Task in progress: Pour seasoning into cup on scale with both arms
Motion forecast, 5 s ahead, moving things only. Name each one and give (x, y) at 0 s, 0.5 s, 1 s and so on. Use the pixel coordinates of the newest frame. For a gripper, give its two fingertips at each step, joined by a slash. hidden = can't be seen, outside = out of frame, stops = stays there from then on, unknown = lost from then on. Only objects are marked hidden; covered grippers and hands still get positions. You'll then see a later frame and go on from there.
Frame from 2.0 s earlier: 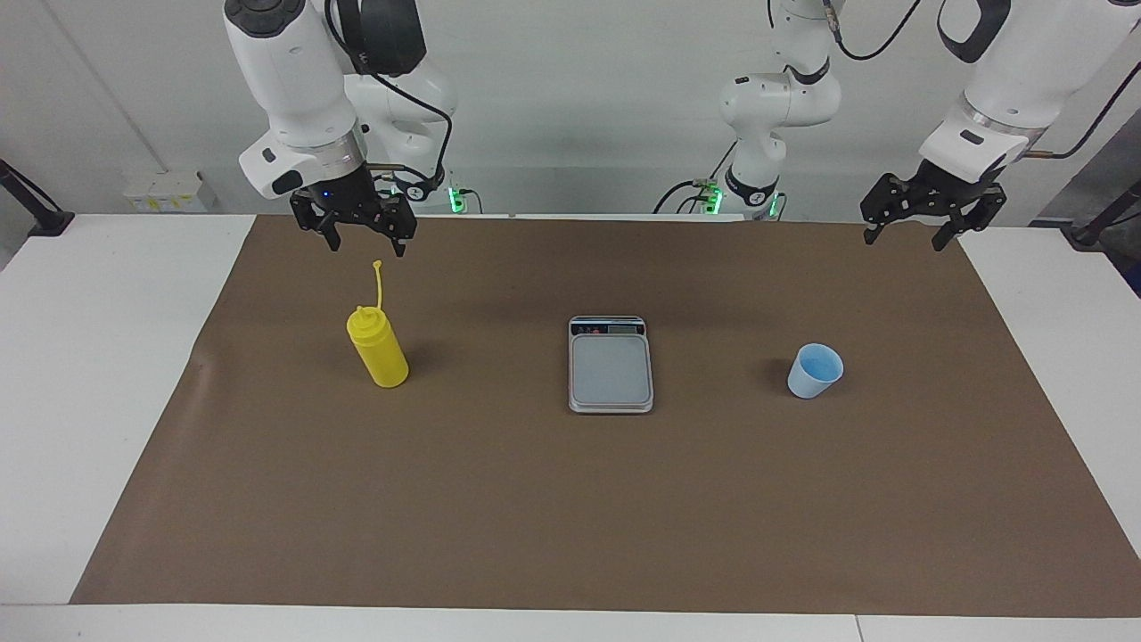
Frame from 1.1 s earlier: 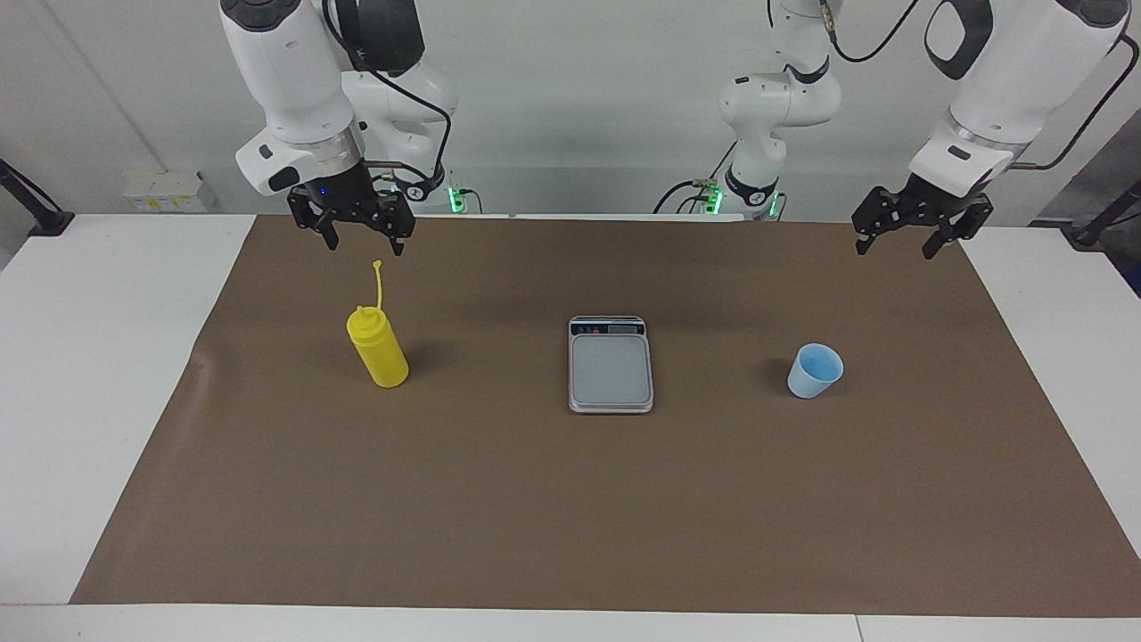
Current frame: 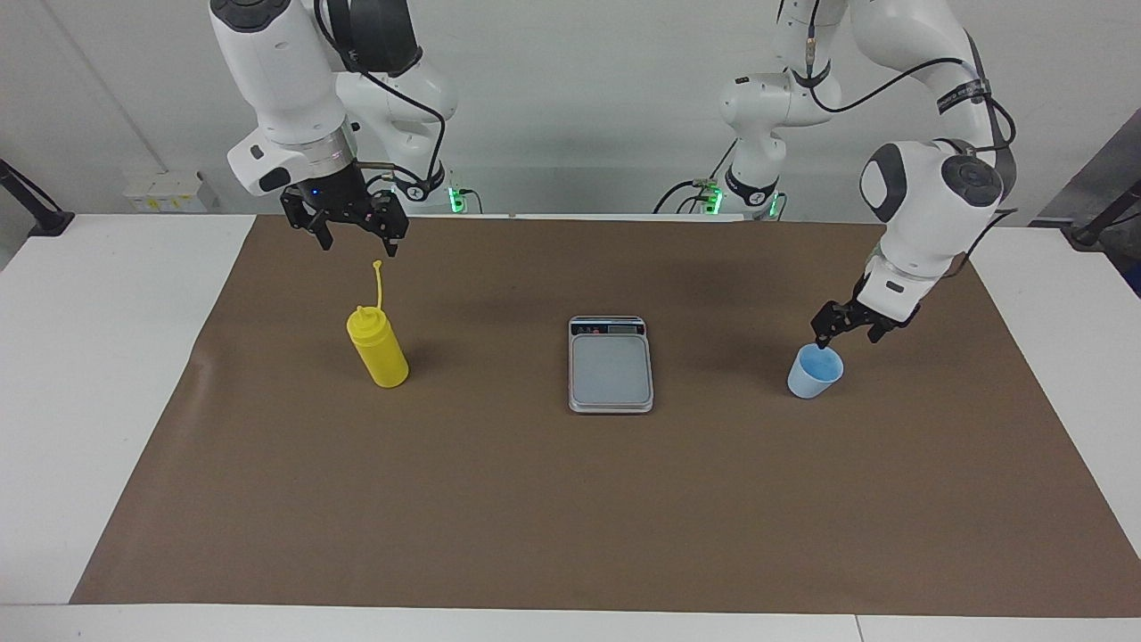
light blue cup: (815, 371) (815, 371) (815, 371) (818, 359) (729, 332) (686, 327) (626, 341) (615, 358) stops
robot's left gripper: (823, 349)/(870, 342) (810, 363)/(853, 353) (818, 368)/(827, 365) (834, 357)/(836, 357) (753, 333)/(756, 332) (651, 338)/(654, 338) (631, 352)/(633, 352) (628, 362)/(630, 361) (620, 364)/(639, 359) (680, 344)/(730, 338) (768, 319)/(823, 320)

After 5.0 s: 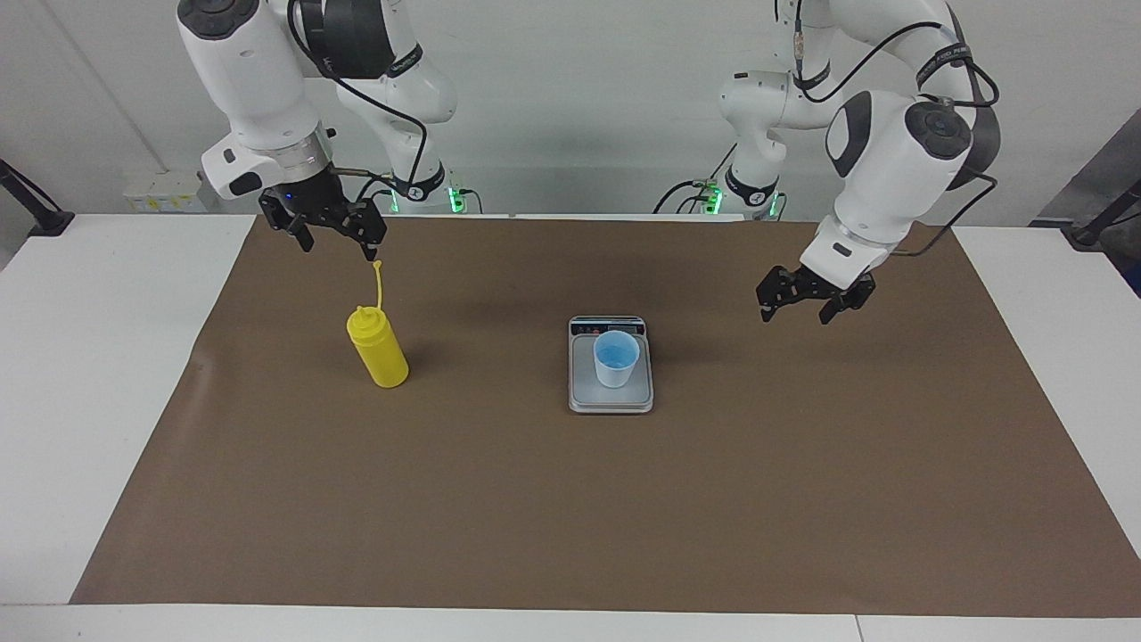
yellow squeeze bottle: (378, 346) (378, 346) (378, 346) (378, 346) (378, 346) (378, 346) (383, 347) (398, 354) (425, 368) (466, 384) (505, 396)
robot's left gripper: (770, 318)/(825, 319) (828, 302)/(886, 306) (852, 271)/(913, 275) (868, 244)/(931, 248) (872, 241)/(935, 243) (869, 242)/(932, 244) stops
robot's right gripper: (314, 246)/(372, 254) (291, 253)/(345, 268) (282, 308)/(322, 334) (329, 348)/(353, 385) (345, 344)/(362, 382) (367, 338)/(381, 376) (378, 335)/(392, 372) (384, 339)/(393, 364) (401, 360)/(405, 383) (464, 377)/(464, 402) (546, 401)/(544, 423)

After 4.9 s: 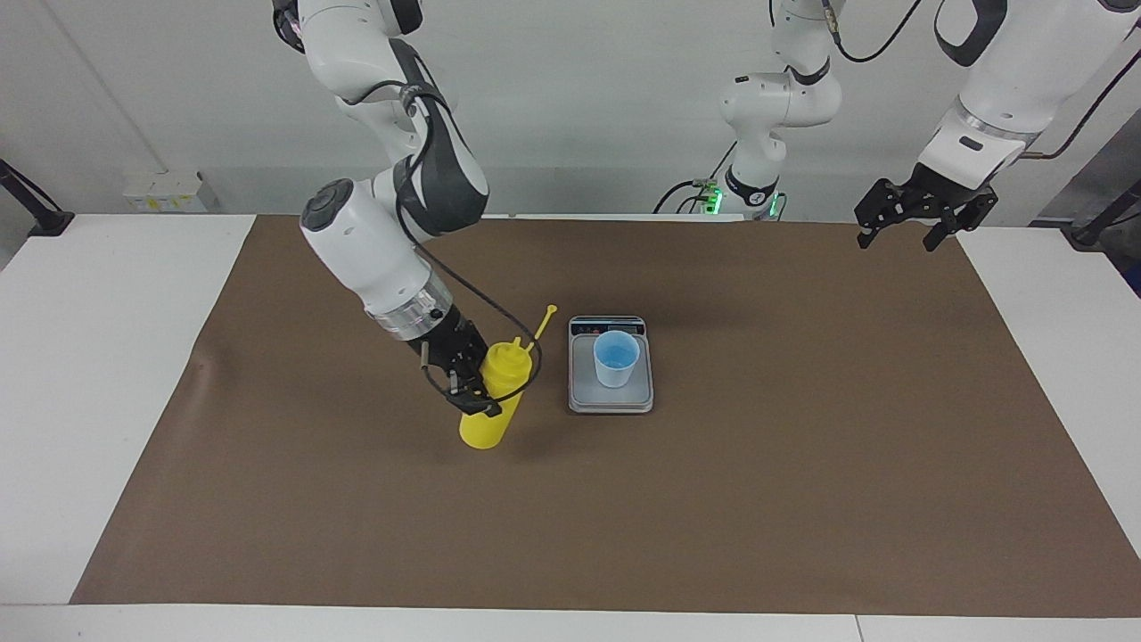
yellow squeeze bottle: (496, 394) (576, 412) (602, 417) (619, 442) (595, 456) (603, 449) (603, 449) (603, 448) (603, 448) (588, 443) (594, 411)
robot's right gripper: (539, 398)/(537, 421) (587, 410)/(588, 428) (607, 420)/(615, 431) (599, 454)/(612, 457) (588, 458)/(603, 457) (593, 455)/(613, 451) (592, 455)/(614, 448) (591, 455)/(615, 446) (590, 454)/(614, 445) (577, 448)/(599, 441) (584, 423)/(601, 419)

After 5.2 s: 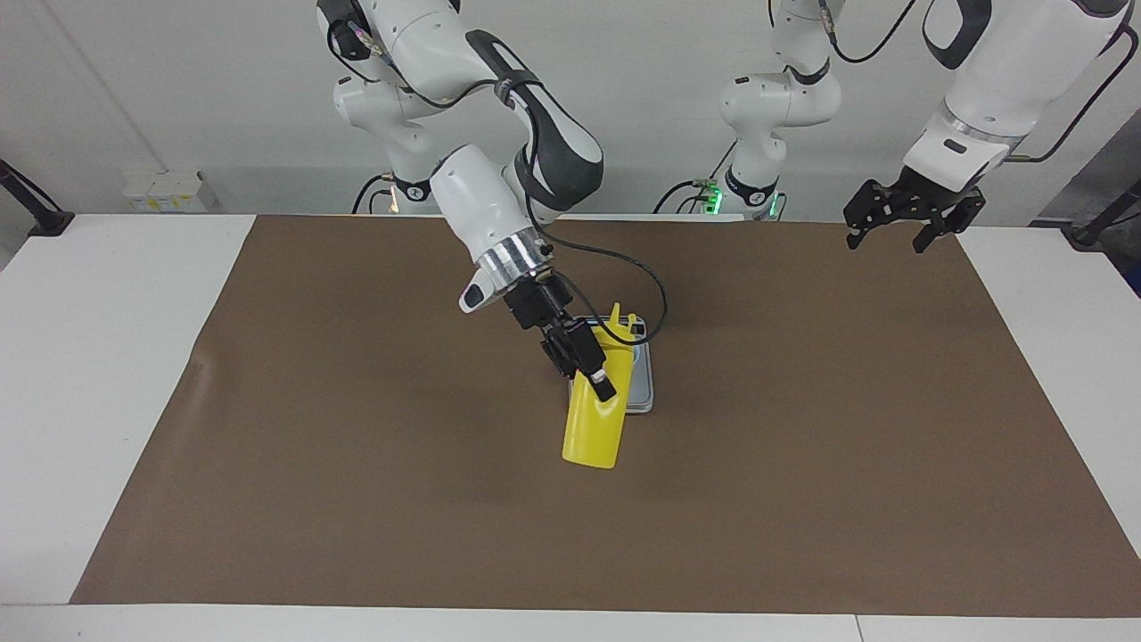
yellow squeeze bottle: (599, 394) (576, 366) (539, 345) (484, 339) (423, 341) (361, 347) (354, 363) (349, 379) (340, 388) stops
robot's right gripper: (592, 403)/(606, 401) (584, 370)/(591, 375) (539, 343)/(550, 350) (474, 338)/(487, 350) (407, 335)/(415, 352) (361, 341)/(354, 365) (369, 359)/(357, 386) (353, 375)/(340, 402) (350, 382)/(333, 411) (349, 360)/(332, 402) (319, 361)/(310, 403)

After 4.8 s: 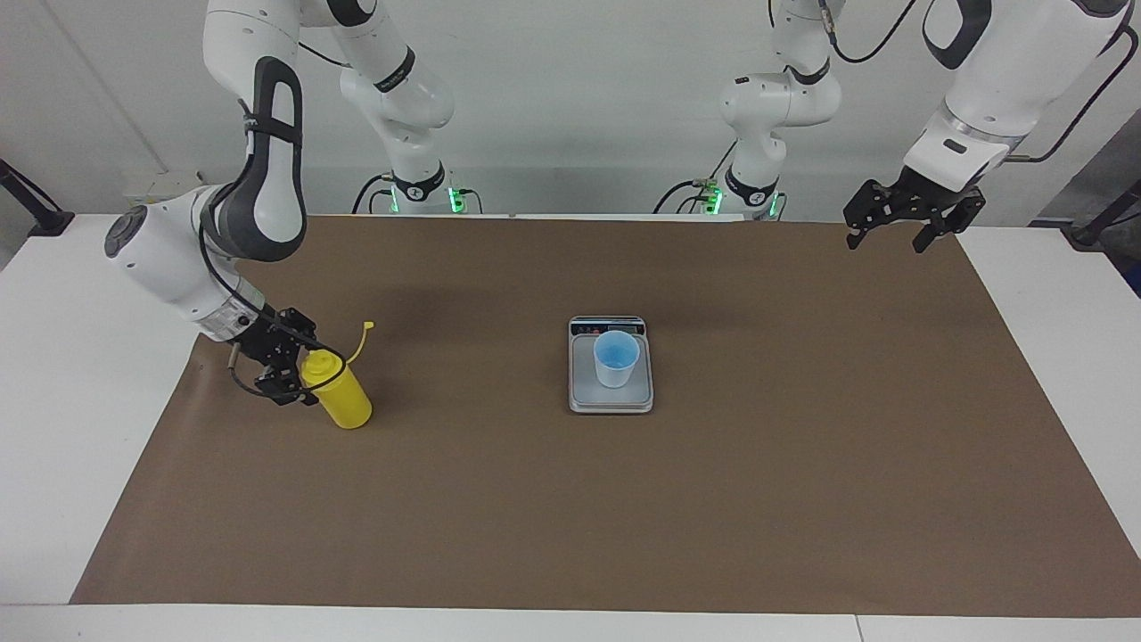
robot's right gripper: (328, 358)/(317, 399) (325, 364)/(324, 403) (325, 363)/(349, 394) (343, 347)/(385, 365) (321, 312)/(373, 327) (325, 270)/(385, 282) (326, 261)/(388, 271) (316, 264)/(379, 273) (305, 264)/(367, 273) stops

